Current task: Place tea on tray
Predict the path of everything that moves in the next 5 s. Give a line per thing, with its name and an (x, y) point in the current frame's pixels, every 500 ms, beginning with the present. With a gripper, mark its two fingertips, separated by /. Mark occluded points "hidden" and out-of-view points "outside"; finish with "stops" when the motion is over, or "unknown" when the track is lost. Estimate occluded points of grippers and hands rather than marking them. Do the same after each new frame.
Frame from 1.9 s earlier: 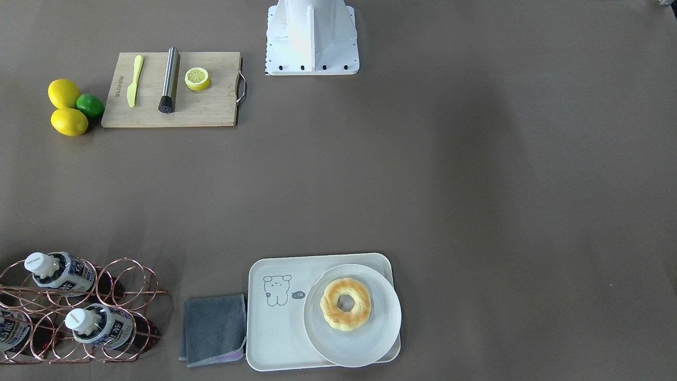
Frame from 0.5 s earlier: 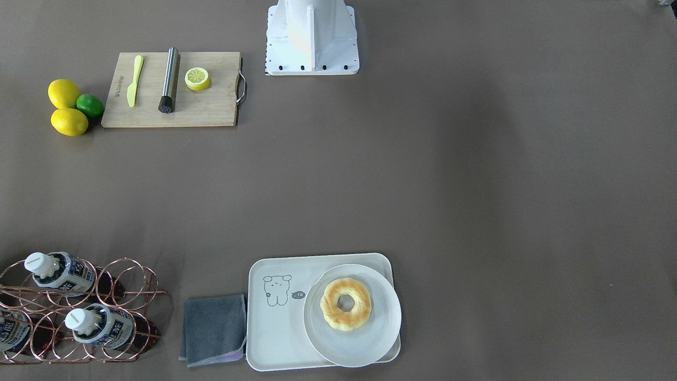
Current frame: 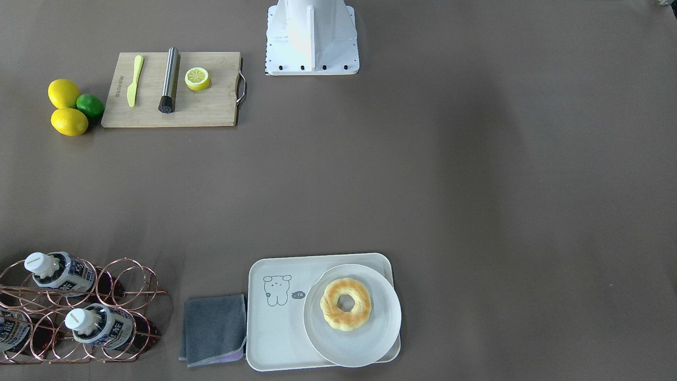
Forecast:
robot's left gripper: outside outside outside/(675, 129) stops
robot's right gripper: outside outside outside (47, 176)/outside (71, 220)/(17, 230) (65, 236)/(14, 244) (68, 253)/(24, 260) (69, 256)/(31, 262) (67, 256)/(31, 262) (64, 256)/(30, 262) (59, 258)/(29, 263)

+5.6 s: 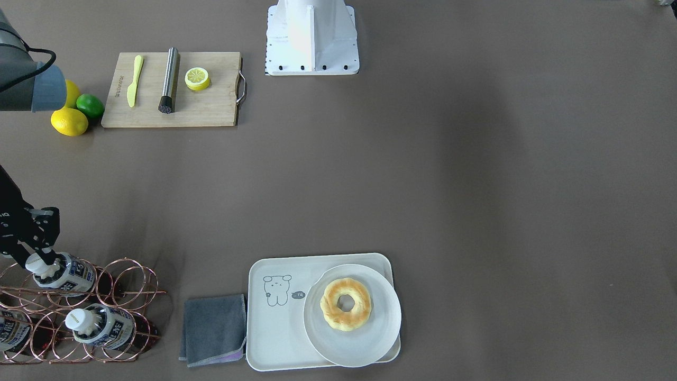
tea bottle with white cap: (75, 276) (65, 277) (57, 270) (72, 257) (139, 233) (206, 209) (254, 191) (292, 176) (329, 161) (341, 155) (341, 154)
tea bottle with white cap: (15, 331) (15, 331) (17, 324) (18, 318) stops
robot's right gripper: (53, 260)/(32, 263) (43, 262)/(23, 265) (26, 257)/(5, 261) (10, 231)/outside (42, 199)/(18, 203) (177, 181)/(155, 185) (285, 155)/(266, 157) (335, 144)/(318, 145) (347, 131)/(331, 133) stops

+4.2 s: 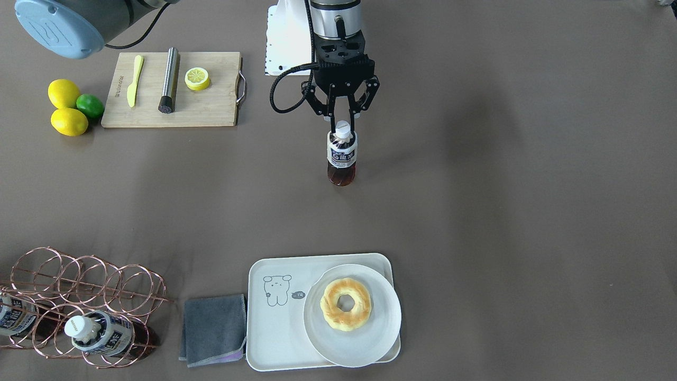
robot's left gripper: outside/(671, 122) outside/(671, 122) outside/(671, 122) outside/(671, 122) outside/(640, 127) (579, 156)/(542, 137) (460, 158)/(420, 143) (400, 148)/(357, 135) (368, 133)/(324, 123) stops
robot's right gripper: (347, 130)/(332, 131) (348, 128)/(333, 129) (347, 128)/(332, 130) (353, 129)/(327, 132) (348, 133)/(302, 140) (277, 162)/(227, 169) (151, 187)/(95, 192) (49, 186)/outside outside outside outside

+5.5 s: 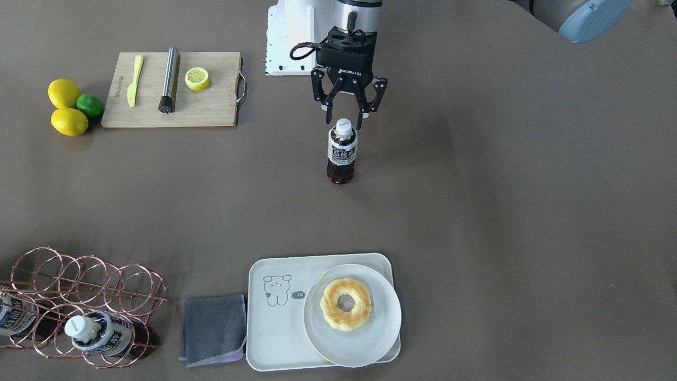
tea bottle with white cap: (341, 153) (341, 153) (341, 153) (341, 153) (341, 153) (339, 153) (338, 152) (320, 177) (292, 247) (285, 284) (280, 317)
robot's left gripper: (355, 128)/(326, 122) (351, 127)/(324, 120) (350, 127)/(325, 121) (350, 128)/(326, 122) (351, 129)/(327, 124) (349, 132)/(330, 128) (342, 128)/(326, 125) (330, 154)/(312, 150) (301, 221)/(281, 219) (283, 288)/(262, 287) (284, 304)/(264, 303)

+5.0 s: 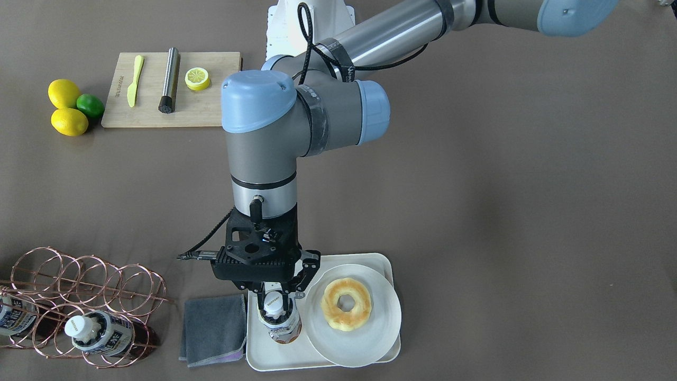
robot's left gripper: (284, 304)/(264, 303) (273, 292)/(254, 291) (274, 290)/(248, 288) (292, 286)/(234, 278) (399, 229)/(339, 223) (587, 202)/(530, 193) outside/(647, 161) outside/(675, 140) outside/(674, 139) stops

